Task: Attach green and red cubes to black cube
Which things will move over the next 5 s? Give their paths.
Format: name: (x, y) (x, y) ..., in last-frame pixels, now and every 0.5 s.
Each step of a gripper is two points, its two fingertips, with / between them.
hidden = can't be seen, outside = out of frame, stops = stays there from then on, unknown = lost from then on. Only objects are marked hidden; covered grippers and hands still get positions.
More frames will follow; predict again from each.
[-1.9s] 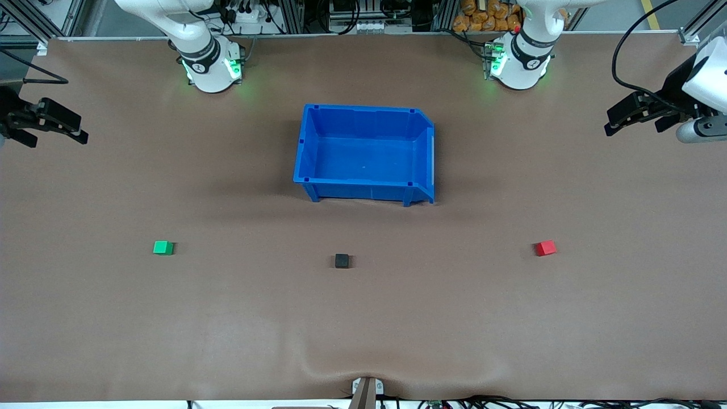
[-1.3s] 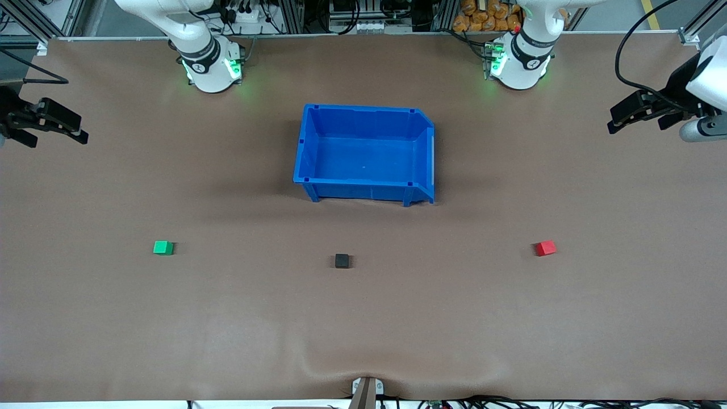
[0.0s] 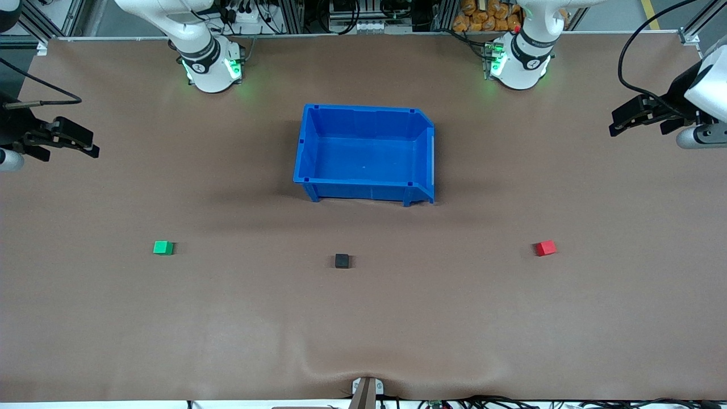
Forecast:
green cube: (164, 248) (164, 248) (164, 248) (164, 248) (164, 248) (164, 248) (164, 248) (163, 248) (163, 250) (162, 252) (177, 268)
robot's left gripper: (616, 136)/(665, 134) (624, 144)/(672, 141) (616, 154)/(662, 151) (605, 171)/(648, 167) (602, 189)/(645, 186) (581, 214)/(620, 212) (566, 226)/(601, 224) (556, 237)/(589, 234) (546, 245)/(574, 241) (540, 248)/(564, 244) (540, 252)/(562, 248)
robot's right gripper: (51, 157)/(96, 153) (85, 170)/(124, 166) (129, 199)/(162, 197) (135, 208)/(166, 208) (145, 233)/(174, 234) (133, 245)/(164, 246) (141, 248)/(170, 247) (145, 243)/(173, 243) (151, 243)/(173, 243) (156, 249)/(168, 246) (167, 267)/(178, 259)

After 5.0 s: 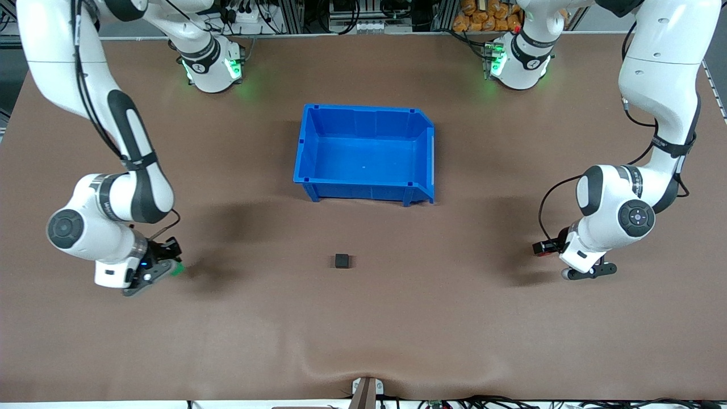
green cube: (175, 268) (238, 265) (277, 263) hidden hidden hidden hidden hidden hidden (328, 260) (328, 260)
red cube: (545, 248) (545, 248) (544, 248) (548, 251) (545, 256) (521, 261) (486, 265) (452, 269) (419, 269) (387, 268) (368, 259)
robot's left gripper: (540, 252)/(562, 248) (541, 255)/(561, 252) (544, 255)/(556, 252) (549, 260)/(560, 256) (550, 264)/(561, 258) (523, 271)/(532, 262) (498, 280)/(504, 269) (453, 277)/(456, 265) (421, 279)/(422, 266) (391, 272)/(391, 259) (367, 261)/(368, 249)
robot's right gripper: (165, 267)/(177, 259) (228, 268)/(236, 256) (272, 271)/(275, 258) (301, 268)/(303, 255) (312, 265)/(315, 252) (322, 264)/(324, 252) (325, 270)/(328, 248) (323, 274)/(328, 244) (268, 278)/(283, 246) (159, 269)/(187, 239) (104, 244)/(138, 219)

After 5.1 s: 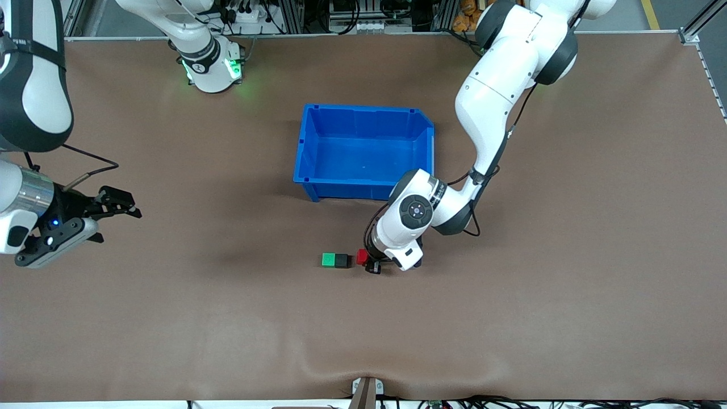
robot's left gripper: (367, 261)/(367, 249) (365, 263)/(365, 251) (362, 264)/(362, 252) (361, 265)/(361, 253) (359, 267)/(360, 255) (358, 268)/(358, 256) (357, 273)/(358, 254) (359, 276)/(361, 248) (365, 262)/(369, 231) (396, 248)/(408, 216) (434, 231)/(459, 202)
robot's right gripper: (103, 237)/(138, 215) (80, 207)/(121, 201) (49, 174)/(92, 171) (65, 157)/(107, 159) (46, 153)/(90, 152) (37, 127)/(80, 131) (32, 123)/(76, 127) (39, 136)/(83, 139) stops

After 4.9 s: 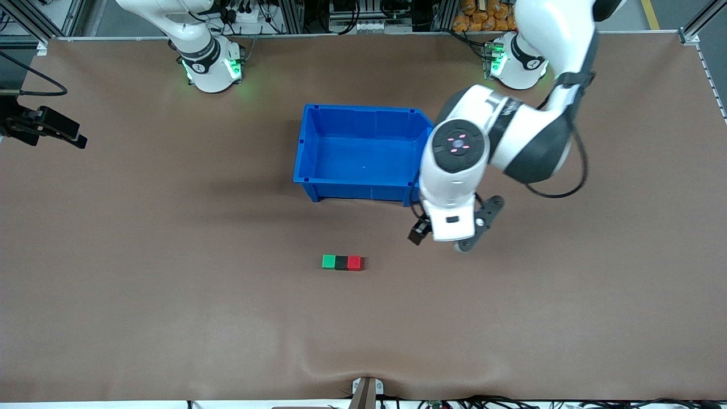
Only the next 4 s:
robot's left gripper: (425, 235)/(448, 205) (472, 211)/(505, 186) (519, 183)/(561, 169) (555, 158)/(600, 151) (552, 142)/(597, 137) (574, 146)/(619, 145) (584, 149)/(628, 149) (595, 165)/(641, 165) (611, 152)/(659, 151)

